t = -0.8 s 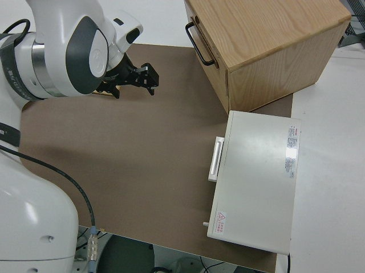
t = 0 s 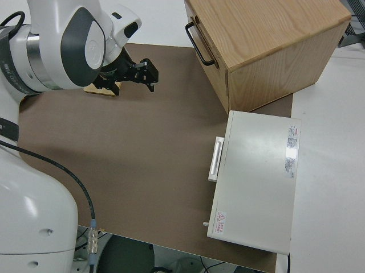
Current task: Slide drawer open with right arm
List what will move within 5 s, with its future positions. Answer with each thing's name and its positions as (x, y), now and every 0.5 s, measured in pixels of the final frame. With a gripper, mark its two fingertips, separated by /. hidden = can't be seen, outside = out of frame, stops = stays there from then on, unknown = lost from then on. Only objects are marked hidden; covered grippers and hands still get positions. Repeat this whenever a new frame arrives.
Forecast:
wooden drawer with black handle: (244, 31) (244, 31) (244, 31) (244, 31) (244, 31) (244, 31) (244, 31) (244, 31) (242, 31) (230, 36) (219, 42)
black robot gripper: (152, 91)/(117, 94) (148, 77)/(124, 88) (143, 64)/(131, 82) (143, 54)/(141, 75) (153, 48)/(155, 67) (167, 42)/(169, 60) (181, 35)/(183, 54) (192, 36)/(193, 48) (199, 40)/(200, 45) (186, 45)/(187, 50) (174, 51)/(175, 55)

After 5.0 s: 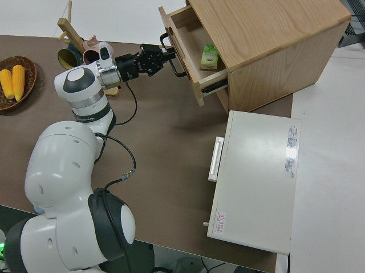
wooden drawer with black handle: (219, 42) (198, 51) (178, 61) (174, 63) (170, 65) stops
small green packet: (210, 57) (189, 67) (168, 77) (164, 79) (161, 82) stops
black robot gripper: (174, 51)/(175, 55) (152, 62)/(153, 66) (131, 73)/(132, 77) (122, 74)/(125, 83) (113, 75)/(117, 89) (108, 75)/(108, 90) (103, 75)/(98, 91) (100, 75)/(90, 92) (119, 88)/(97, 98) (138, 99)/(105, 103) (152, 106)/(118, 106)

